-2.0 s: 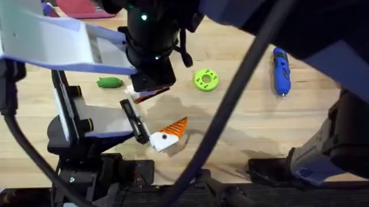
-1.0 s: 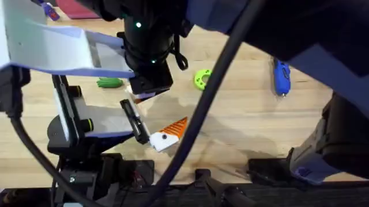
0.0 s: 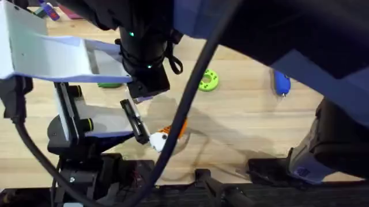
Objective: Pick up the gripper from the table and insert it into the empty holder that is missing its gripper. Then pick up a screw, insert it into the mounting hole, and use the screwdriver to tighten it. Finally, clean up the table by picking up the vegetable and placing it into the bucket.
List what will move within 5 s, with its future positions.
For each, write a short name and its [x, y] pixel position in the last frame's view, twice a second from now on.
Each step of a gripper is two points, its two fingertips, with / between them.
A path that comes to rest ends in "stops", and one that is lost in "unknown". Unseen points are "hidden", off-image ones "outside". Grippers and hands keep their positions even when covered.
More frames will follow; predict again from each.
small metal screw: hidden hidden hidden [141, 89] [141, 89] [141, 89] [142, 92] [147, 104] [145, 101] [146, 102] [149, 106]
robot's left gripper: [171, 88]/[188, 117] [171, 88]/[188, 117] [171, 88]/[188, 117] [171, 88]/[188, 117] [171, 88]/[188, 117] [171, 88]/[188, 117] [171, 89]/[187, 117] [177, 99]/[177, 99] [175, 93]/[175, 93] [177, 98]/[177, 98] [180, 105]/[180, 105]
robot's right gripper: [141, 89]/[141, 89] [145, 104]/[138, 67] [157, 68]/[170, 31] [227, 51]/[260, 35] [269, 53]/[306, 51] [265, 56]/[299, 55] [265, 56]/[299, 55] [265, 56]/[299, 55] [267, 61]/[302, 62] [287, 55]/[321, 63] [280, 60]/[311, 64]

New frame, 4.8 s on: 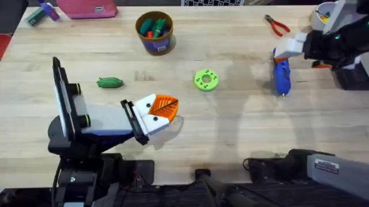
blue electric screwdriver: [281, 72] [281, 72] [281, 72] [281, 72] [282, 72] [282, 71] [281, 61] [271, 22] [246, 9] [202, 23] [157, 38]
robot's right gripper: [282, 59]/[313, 64] [281, 57]/[311, 60] [277, 56]/[304, 58] [271, 63]/[295, 63] [270, 66]/[291, 66] [281, 67]/[281, 67] [283, 54]/[283, 54] outside outside outside [133, 26]/[133, 26]

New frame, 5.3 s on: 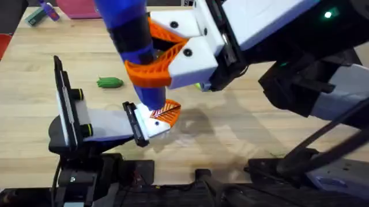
blue electric screwdriver: [134, 46] [123, 56] [116, 63] [116, 64] [116, 66] [116, 67] [116, 67] [116, 67] [148, 57] [180, 47] [212, 37]
robot's right gripper: [120, 50]/[120, 50] [114, 67]/[114, 67] [108, 75]/[108, 75] [108, 76]/[108, 76] [109, 77]/[109, 77] [109, 77]/[109, 77] [109, 77]/[109, 77] [109, 77]/[109, 77] [80, 37]/[80, 37] [103, 5]/[103, 5] [203, 36]/[203, 36]

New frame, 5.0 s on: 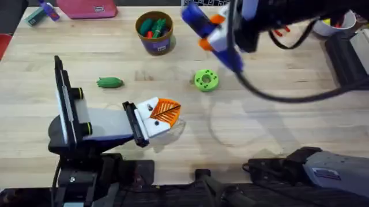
blue electric screwdriver: [212, 37] [247, 59] [253, 66] stops
small metal screw: [150, 107] [150, 107] [150, 107] [145, 99] [136, 85] [86, 75] hidden hidden hidden hidden [60, 83]
robot's left gripper: [181, 107]/[181, 107] [181, 107]/[181, 107] [181, 107]/[181, 107] [178, 101]/[184, 113] [169, 83]/[187, 113] [123, 73]/[154, 79] [95, 67]/[128, 67] [96, 69]/[126, 69] [92, 70]/[123, 67] [77, 90]/[91, 61] [93, 85]/[95, 59]
robot's right gripper: [203, 36]/[203, 36] [238, 60]/[238, 60] [244, 75]/[247, 54] [241, 69]/[250, 47] [248, 41]/[276, 25] [245, 30]/[275, 23] [253, 64]/[282, 59] [257, 61]/[286, 58] [257, 62]/[286, 58] stops

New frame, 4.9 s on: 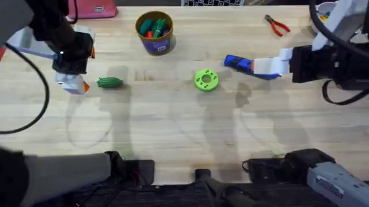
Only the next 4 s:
green toy corn cob: [110, 83] [110, 83] [111, 79] [113, 72] [121, 49] [138, 3] [147, 24] [144, 27] [142, 28]
small metal screw: [60, 83] hidden hidden hidden [89, 91] stops
robot's left gripper: [91, 85]/[94, 58] [110, 88]/[113, 67] [117, 86]/[119, 73] [119, 78]/[119, 78] [110, 46]/[110, 46] outside [153, 12]/[153, 12] [138, 17]/[164, 16] [120, 14]/[153, 12]

